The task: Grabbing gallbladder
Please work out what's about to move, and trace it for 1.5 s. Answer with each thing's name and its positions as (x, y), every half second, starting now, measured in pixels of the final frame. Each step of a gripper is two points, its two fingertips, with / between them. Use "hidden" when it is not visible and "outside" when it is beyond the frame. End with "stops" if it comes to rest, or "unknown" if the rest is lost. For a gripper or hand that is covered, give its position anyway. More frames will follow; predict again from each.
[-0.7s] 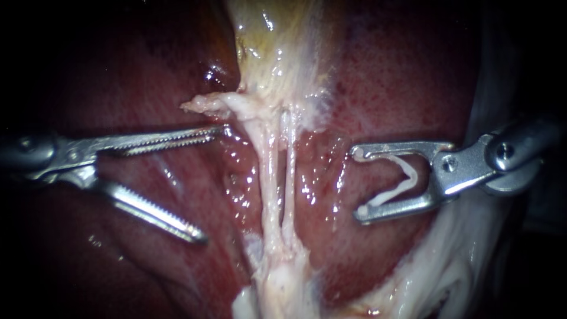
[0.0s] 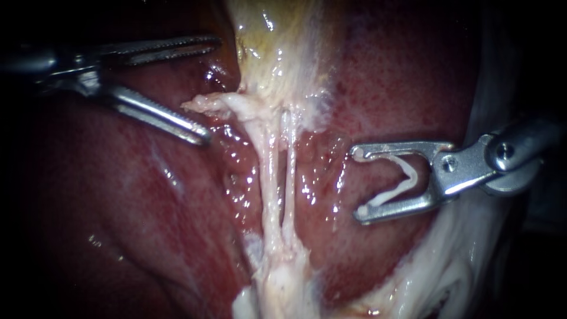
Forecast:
yellowish gallbladder: (276, 55) (276, 55) (274, 52) (269, 46)
left gripper: (218, 43)/(209, 139) (237, 89)/(234, 126) (223, 93)/(222, 103) (203, 70)/(202, 78)

